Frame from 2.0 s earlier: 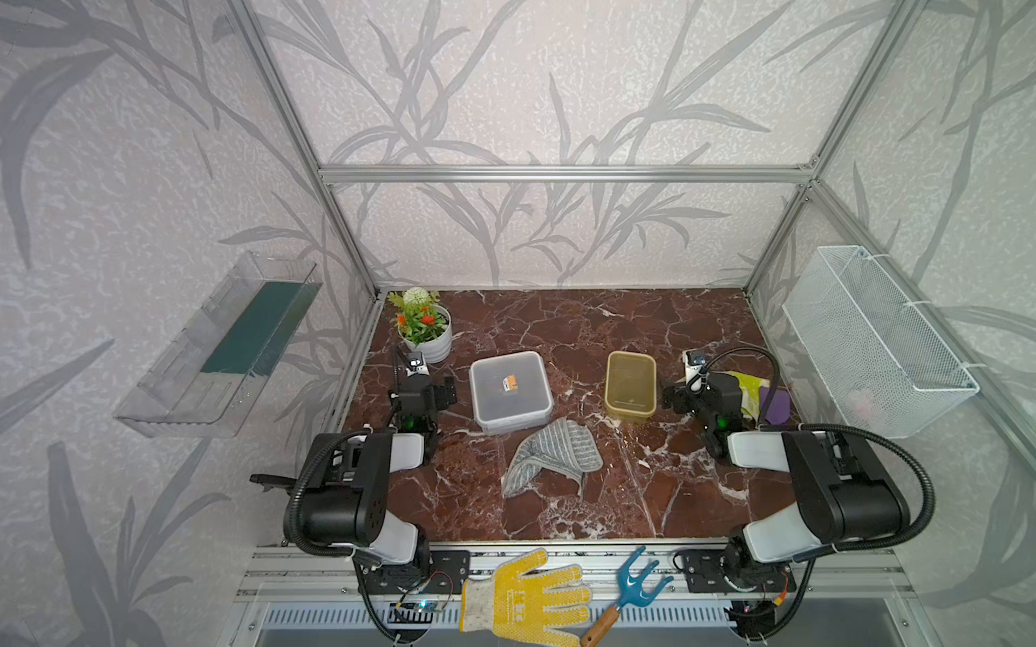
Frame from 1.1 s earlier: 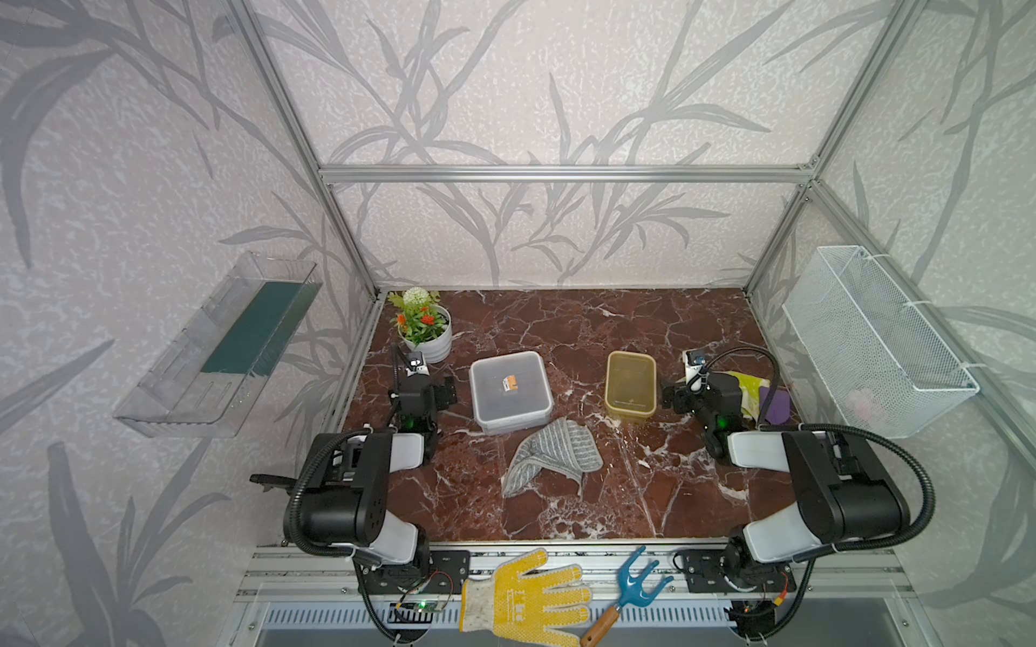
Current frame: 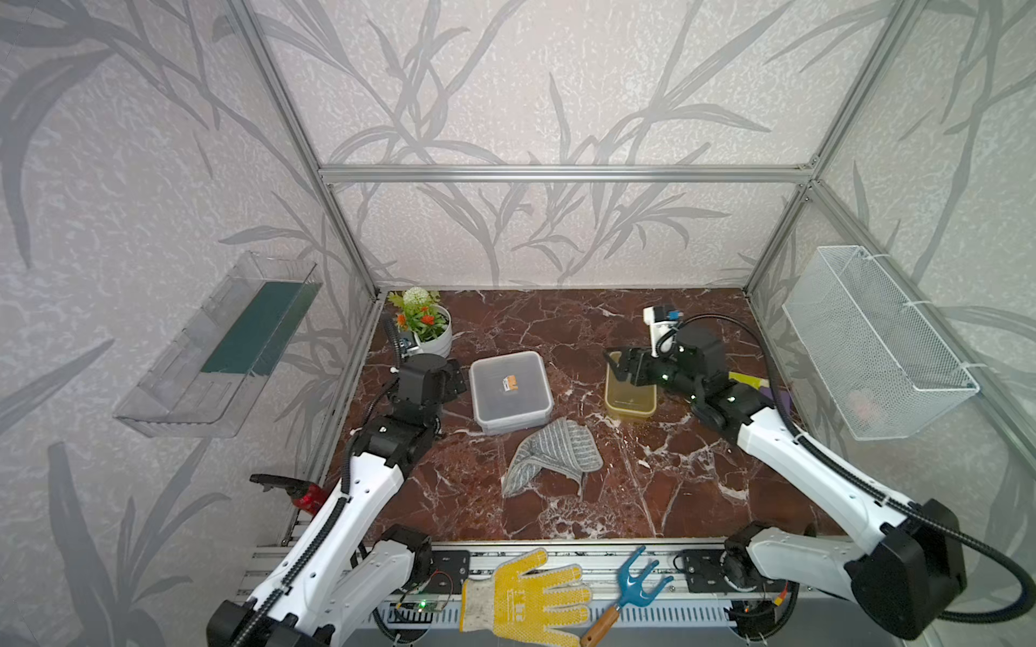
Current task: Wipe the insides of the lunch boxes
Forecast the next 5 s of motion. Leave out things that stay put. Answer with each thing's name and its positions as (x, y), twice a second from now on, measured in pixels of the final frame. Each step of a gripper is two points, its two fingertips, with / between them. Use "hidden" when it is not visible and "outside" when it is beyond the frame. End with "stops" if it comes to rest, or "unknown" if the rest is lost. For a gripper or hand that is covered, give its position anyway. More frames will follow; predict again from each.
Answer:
translucent lid with orange sticker: (510, 387) (510, 387) (508, 387) (512, 383) (526, 373) (531, 370) stops
clear square lunch box: (512, 396) (512, 396) (510, 396) (514, 392) (528, 382) (532, 380) stops
robot's left gripper: (405, 377)/(448, 362) (437, 400)/(477, 387) (459, 407)/(491, 394) (477, 403)/(498, 392) (493, 387)/(505, 379) (484, 381)/(496, 369) (493, 380)/(498, 371) (497, 378)/(500, 371) stops
robot's right gripper: (605, 350)/(632, 350) (534, 390)/(555, 393) (528, 392)/(549, 396) (528, 386)/(548, 390) (545, 376)/(564, 380) (553, 368)/(575, 368) stops

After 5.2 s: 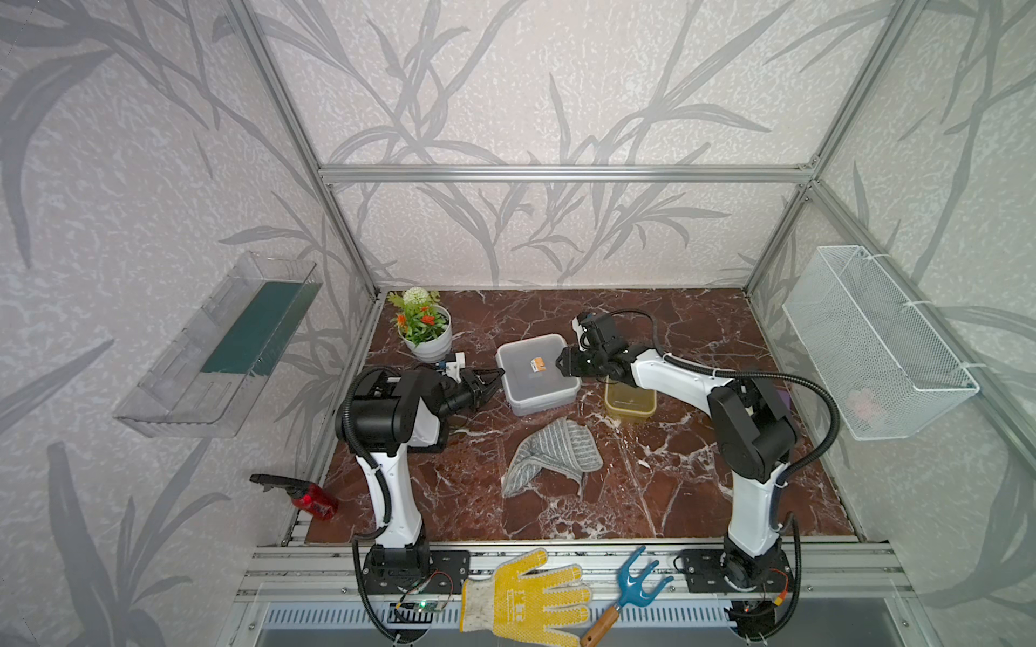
translucent lid with orange sticker: (537, 367) (537, 368) (536, 369) (525, 374) (512, 378) (506, 378) (504, 378) (500, 378) stops
clear square lunch box: (539, 377) (538, 378) (537, 379) (526, 384) (512, 387) (506, 388) (504, 388) (500, 388) stops
robot's left gripper: (503, 378)/(504, 373) (498, 376)/(500, 372) (487, 392)/(498, 378) (484, 375)/(505, 366) (489, 382)/(510, 374) (485, 383)/(506, 375) (480, 385)/(502, 378) stops
robot's right gripper: (555, 364)/(573, 364) (556, 364)/(575, 362) (551, 366)/(572, 364) (540, 373)/(562, 373) (521, 371)/(543, 376) (536, 370)/(556, 376) (532, 374)/(545, 381) (522, 374)/(536, 383) (531, 372)/(543, 382) (528, 371)/(536, 381) (524, 371)/(530, 381)

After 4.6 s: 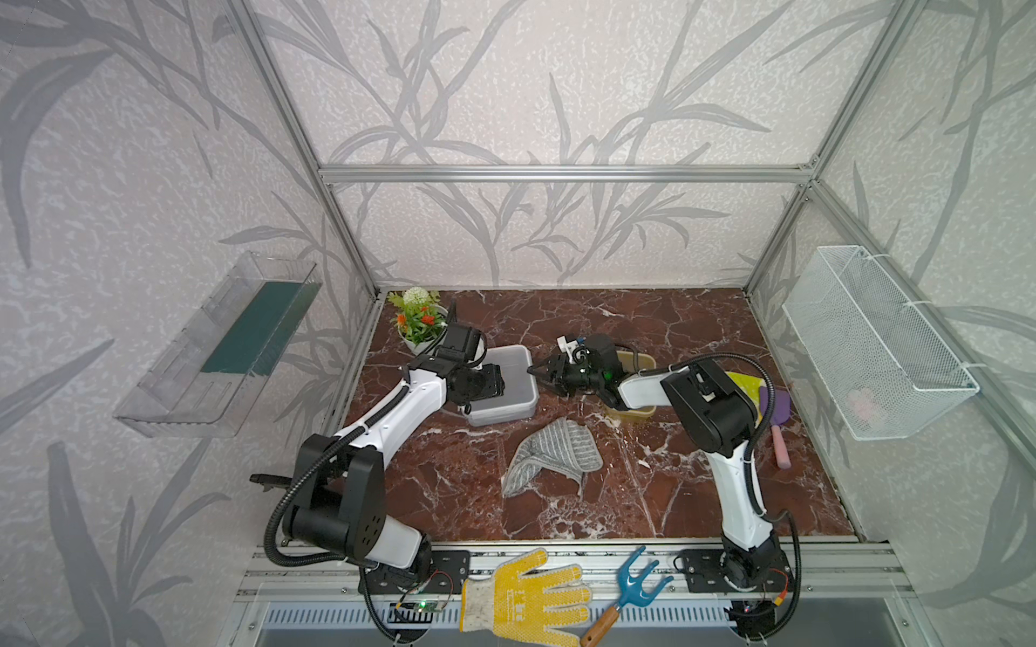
robot's left gripper: (480, 391)/(503, 386) (478, 390)/(501, 385) (478, 388)/(501, 383) (478, 386)/(502, 381) (477, 385)/(503, 379) (464, 357)/(491, 350) (464, 349)/(489, 344) (466, 348)/(490, 344) (467, 349)/(490, 345) (469, 359)/(491, 353) (473, 369)/(496, 361)
robot's right gripper: (527, 371)/(534, 381) (524, 370)/(529, 381) (524, 371)/(528, 380) (528, 379)/(532, 384) (529, 379)/(540, 389) (531, 380)/(544, 389) (519, 413)/(538, 421) (498, 410)/(516, 418) (498, 400)/(516, 409) (511, 369)/(528, 380) (519, 355)/(534, 366)

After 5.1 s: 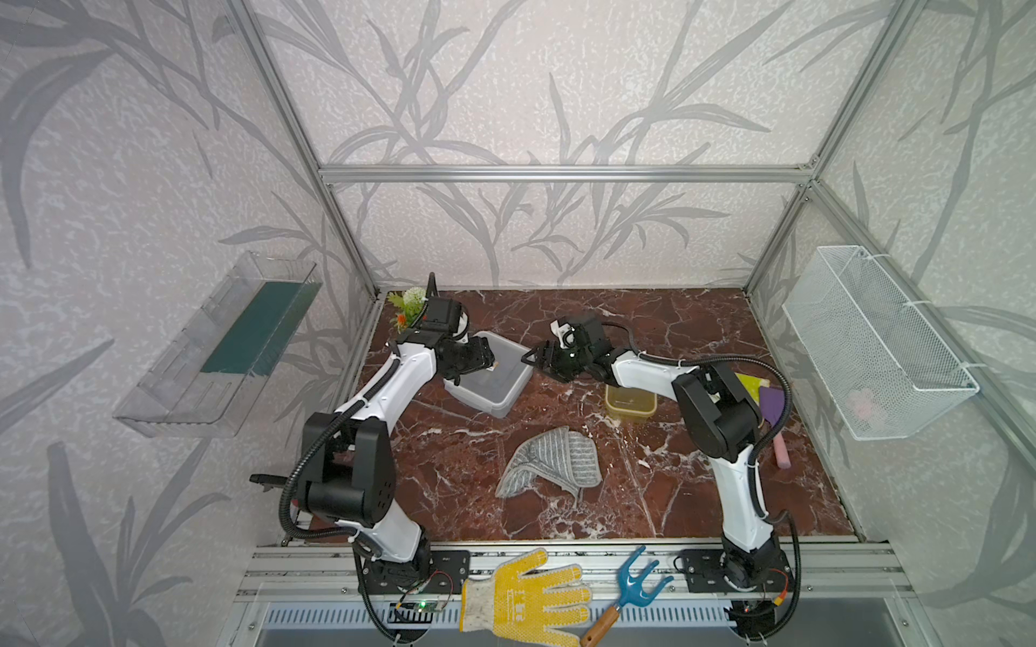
robot's left gripper: (468, 366)/(493, 358) (451, 358)/(477, 350) (466, 363)/(487, 356) (447, 362)/(474, 352) (449, 366)/(474, 356) (460, 370)/(483, 359) (440, 365)/(469, 354) (456, 372)/(482, 360) (465, 381)/(490, 368) (452, 370)/(478, 357) (464, 387)/(489, 376)
robot's right gripper: (521, 359)/(537, 370) (519, 380)/(536, 389) (517, 376)/(530, 384) (518, 372)/(531, 380) (517, 371)/(531, 380) (527, 370)/(540, 379) (528, 370)/(540, 380) (526, 372)/(539, 381) (529, 363)/(538, 373) (520, 369)/(531, 378) (519, 358)/(530, 368)

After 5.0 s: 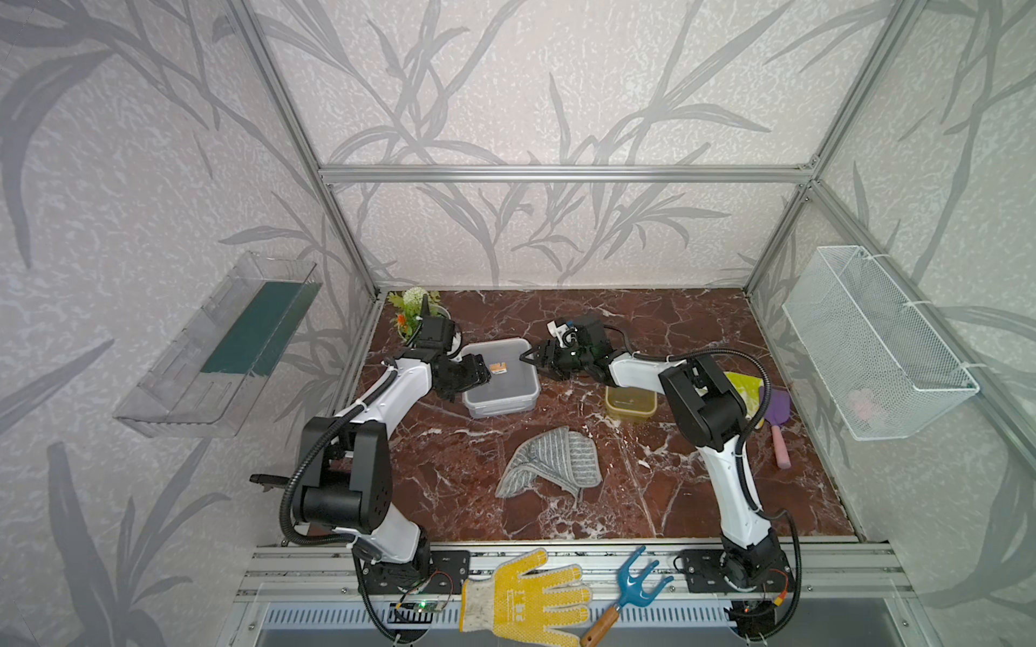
translucent lid with orange sticker: (499, 372) (497, 374) (497, 374) (497, 374) (497, 374) (500, 374) (502, 374) (503, 375) (506, 374) (517, 368) (524, 366)
clear square lunch box: (499, 380) (499, 382) (499, 382) (499, 382) (499, 382) (500, 383) (503, 383) (504, 383) (507, 383) (519, 380) (528, 378)
robot's left gripper: (464, 387)/(489, 376) (460, 369)/(487, 359) (475, 374)/(500, 366) (474, 371)/(499, 364) (472, 369)/(498, 363) (469, 368)/(496, 364) (472, 366)/(499, 362) (472, 367)/(500, 358) (469, 391)/(495, 378) (484, 388)/(509, 376) (494, 386)/(518, 374)
robot's right gripper: (519, 358)/(530, 368) (523, 363)/(533, 373) (525, 364)/(532, 373) (527, 364)/(531, 371) (528, 366)/(534, 372) (532, 367)/(540, 373) (535, 366)/(543, 370) (537, 371)/(554, 380) (534, 366)/(549, 377) (541, 359)/(556, 368) (550, 361)/(561, 368)

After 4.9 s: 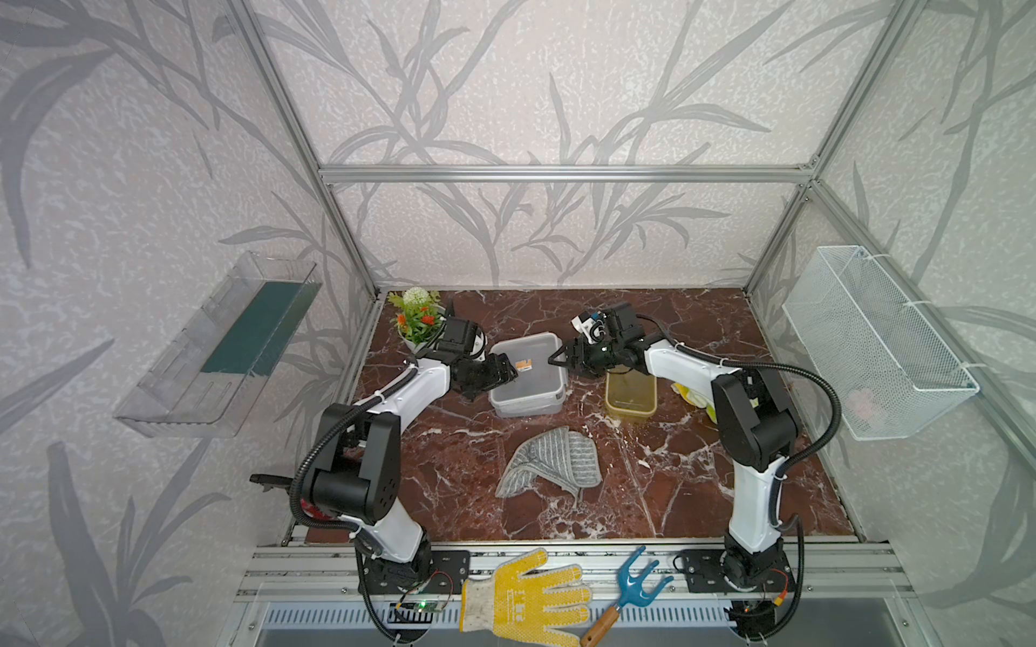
translucent lid with orange sticker: (524, 367) (522, 362) (505, 369) (474, 387) (465, 391) (465, 390) (468, 386) (471, 382) (469, 377) (460, 374) (471, 419)
clear square lunch box: (528, 378) (530, 378) (532, 378) (533, 378) (533, 378) (533, 378) (534, 378) (536, 377) (536, 376) (537, 375) (554, 362)
robot's left gripper: (492, 386)/(517, 374) (495, 380)/(520, 368) (480, 368)/(505, 355) (473, 380)/(497, 365) (432, 402)/(463, 382) (432, 420)/(459, 396) (439, 415)/(465, 391) (441, 410)/(467, 387) (444, 405)/(468, 381) (407, 391)/(430, 360) (380, 409)/(408, 373)
robot's right gripper: (548, 361)/(562, 369) (550, 351)/(560, 357) (531, 336)/(540, 341) (504, 338)/(519, 342) (499, 376)/(519, 381) (490, 378)/(502, 383) (496, 373)/(505, 378) (500, 362)/(507, 366) (488, 344)/(490, 344) (458, 355)/(461, 354) (455, 441)/(458, 438)

